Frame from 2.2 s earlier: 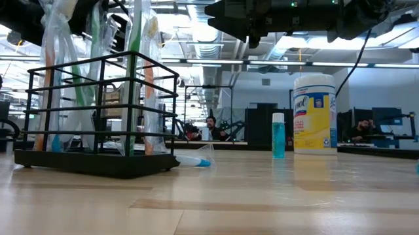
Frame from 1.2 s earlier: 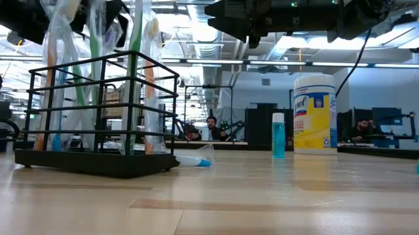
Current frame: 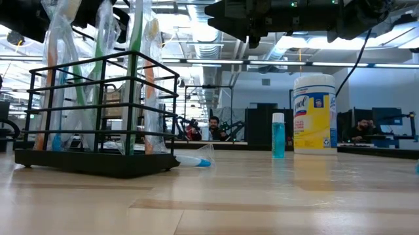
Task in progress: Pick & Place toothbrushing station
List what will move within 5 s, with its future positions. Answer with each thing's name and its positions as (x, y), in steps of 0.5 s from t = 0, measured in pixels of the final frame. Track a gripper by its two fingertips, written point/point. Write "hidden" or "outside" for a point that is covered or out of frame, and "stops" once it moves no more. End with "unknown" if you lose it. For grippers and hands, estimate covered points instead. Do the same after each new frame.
robot's left gripper: outside (115, 0)/(114, 0) (115, 1)/(114, 0) (113, 7)/(113, 7) (119, 6)/outside (124, 3)/outside stops
robot's right gripper: (205, 12)/(207, 22) (205, 12)/(207, 22) (205, 12)/(207, 22) (209, 39)/(213, 46) (242, 81)/(246, 84) (266, 91)/(273, 95) (272, 102)/(282, 107) (275, 127)/(285, 129) (269, 135)/(279, 136) (267, 133)/(277, 135) (270, 128)/(280, 130)

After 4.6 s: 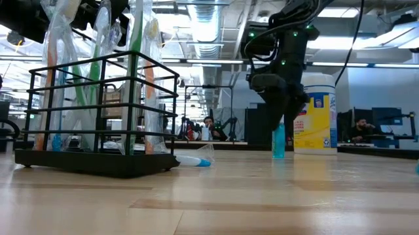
small blue mouthwash bottle: (278, 136) (278, 136) (278, 136) (275, 128) (259, 88) (244, 48) (227, 24) (209, 10) (190, 1) (167, 1) (144, 4)
robot's left gripper: (124, 3)/outside (124, 3)/outside (124, 3)/outside (124, 2)/outside (126, 5)/outside outside (146, 10)/outside (149, 18)/(143, 7) (150, 26)/(145, 17) (150, 29)/(145, 20) (150, 29)/(145, 20)
robot's right gripper: (270, 131)/(280, 133) (270, 128)/(279, 130) (272, 129)/(277, 130) (274, 128)/(277, 129) (260, 96)/(264, 98) (242, 45)/(245, 50) outside/(236, 2) outside outside outside outside

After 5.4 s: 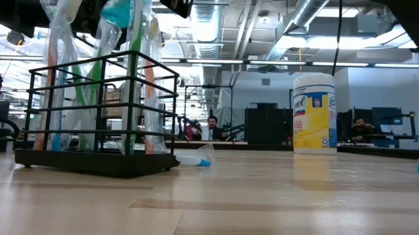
small blue mouthwash bottle: (124, 7) (120, 6) (119, 17) (119, 30) (119, 37) (119, 57) (120, 88) (118, 95) (111, 116) (99, 136) (94, 144)
robot's left gripper: (150, 29)/(145, 20) (150, 32)/(145, 23) (149, 36)/(144, 28) stops
robot's right gripper: outside outside (125, 6)/(126, 18) (126, 14)/(127, 24) (127, 20)/(128, 30) (125, 22)/(127, 32) (124, 70)/(126, 77) (121, 66)/(124, 74) (118, 62)/(123, 75) (112, 44)/(117, 57) (126, 8)/(129, 23)

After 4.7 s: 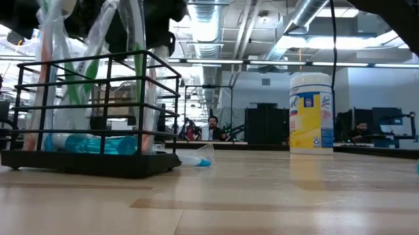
robot's right gripper: (113, 41)/(118, 54) outside/(141, 3) outside (231, 27)/(230, 35) (236, 27)/(235, 34) outside/(265, 3) (326, 49)/(323, 57) outside/(413, 107) outside outside outside

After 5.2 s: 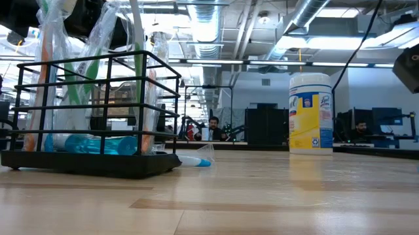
small blue mouthwash bottle: hidden hidden hidden hidden (414, 170) (411, 165) (385, 120) (324, 59) (268, 29) (253, 22) hidden
robot's left gripper: (146, 37)/(143, 32) (146, 37)/(143, 32) (146, 38)/(143, 32) (147, 37)/(143, 30) (147, 36)/(143, 30) (147, 36)/(143, 30) (148, 25)/(145, 16) (147, 11)/outside outside outside outside
robot's right gripper: outside outside outside outside outside outside outside (350, 58)/(345, 65) (291, 39)/(290, 46) (271, 18)/(270, 27) outside

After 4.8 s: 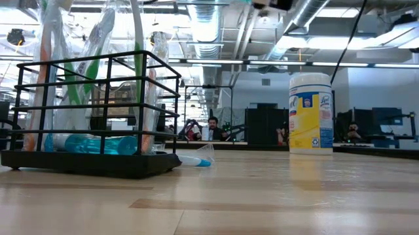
robot's right gripper: outside/(259, 5) outside outside outside outside outside outside outside outside outside outside

